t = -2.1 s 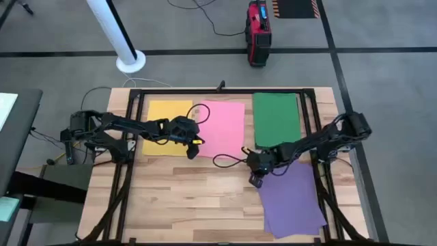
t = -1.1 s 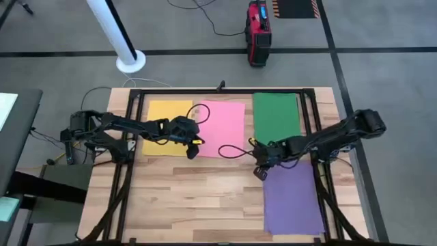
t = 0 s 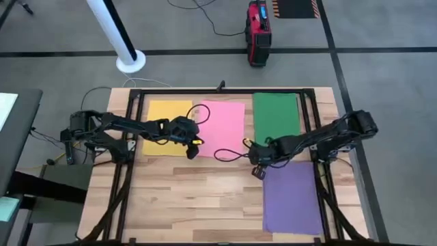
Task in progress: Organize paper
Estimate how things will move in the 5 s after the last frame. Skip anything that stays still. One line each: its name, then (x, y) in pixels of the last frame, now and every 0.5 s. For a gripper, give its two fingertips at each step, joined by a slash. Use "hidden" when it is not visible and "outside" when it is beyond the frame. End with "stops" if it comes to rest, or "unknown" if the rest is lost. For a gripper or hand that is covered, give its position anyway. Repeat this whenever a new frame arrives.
left gripper: (204, 142)/(204, 142) (205, 152)/(205, 152) (210, 158)/(210, 158) (210, 163)/(210, 163) (210, 168)/(210, 168) (209, 172)/(209, 172) stops
right gripper: (259, 159)/(260, 163) (272, 171)/(274, 176) (275, 183)/(277, 187) (269, 185)/(271, 189) (260, 194)/(262, 198) (252, 205)/(254, 209) stops

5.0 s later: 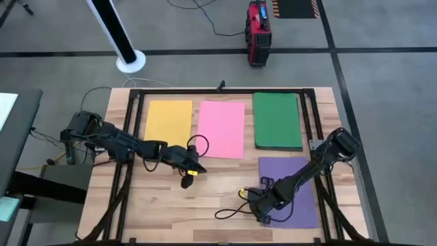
left gripper: (207, 172)/(207, 172) (207, 172)/(207, 172) (206, 172)/(206, 172) (206, 172)/(206, 172) (206, 172)/(206, 172) (207, 169)/(207, 169) (211, 168)/(211, 168) (207, 154)/(207, 154) (205, 139)/(205, 139) stops
right gripper: (255, 204)/(257, 208) (257, 204)/(259, 208) (258, 204)/(260, 208) (260, 204)/(262, 208) (261, 204)/(263, 208) (257, 206)/(259, 210) (250, 202)/(252, 206) (257, 170)/(258, 173) (257, 146)/(257, 148) (259, 143)/(260, 145) (259, 142)/(260, 144)

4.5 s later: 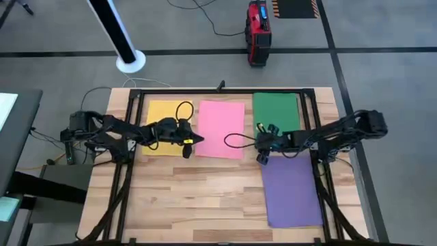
green paper sheet: (277, 120) (276, 120) (274, 120) (271, 123) (264, 131) (253, 145) (243, 160) (234, 172) (230, 181) stops
left gripper: (204, 139)/(204, 139) (203, 140)/(203, 140) (203, 140)/(203, 140) (203, 140)/(203, 140) (203, 141)/(203, 141) (205, 142)/(205, 142) (207, 143)/(207, 143) (208, 146)/(208, 146) (209, 150)/(209, 150) (208, 155)/(208, 155) (207, 161)/(207, 161)
right gripper: (259, 143)/(260, 145) (259, 142)/(260, 144) (258, 143)/(259, 145) (255, 146)/(256, 148) (249, 155)/(250, 157) (239, 170)/(240, 172) (229, 186)/(229, 188) (219, 200)/(220, 202) (212, 210)/(212, 212) (211, 213)/(211, 215) (220, 206)/(221, 208)

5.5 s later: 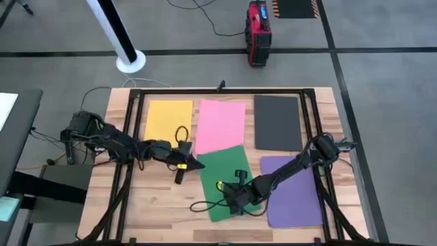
green paper sheet: (229, 182) (229, 185) (230, 188) (230, 191) (225, 189) (225, 191) (227, 198) (226, 196) (225, 194) stops
right gripper: (229, 198)/(231, 201) (230, 200)/(231, 203) (230, 202)/(231, 205) (230, 204)/(231, 207) (227, 192)/(228, 194) (237, 186)/(238, 189) (238, 191)/(239, 193) (237, 188)/(239, 190) (236, 184)/(238, 187) (236, 180)/(237, 183) (238, 173)/(238, 175)

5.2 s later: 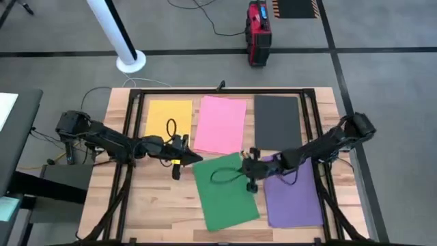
left gripper: (203, 159)/(203, 159) (198, 151)/(198, 151) (195, 152)/(195, 152) (198, 162)/(198, 162) (199, 166)/(199, 166) (199, 165)/(199, 165) (198, 164)/(198, 164) (199, 161)/(199, 161) (200, 157)/(200, 157) stops
right gripper: (238, 169)/(239, 172) (254, 155)/(255, 157) (254, 150)/(255, 152) (242, 157)/(243, 160) (240, 161)/(240, 164) (242, 162)/(243, 165) (244, 164)/(245, 166) (242, 153)/(243, 156) (237, 135)/(238, 138) (237, 128)/(238, 131) (231, 139)/(231, 142)

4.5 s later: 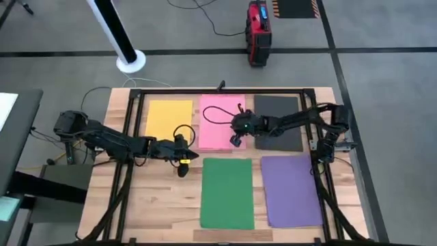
right gripper: (237, 128)/(238, 131) (231, 139)/(231, 142) (227, 148)/(228, 150) (223, 151)/(224, 152) (217, 153)/(218, 154) (207, 153)/(208, 154) (206, 150)/(207, 152) stops

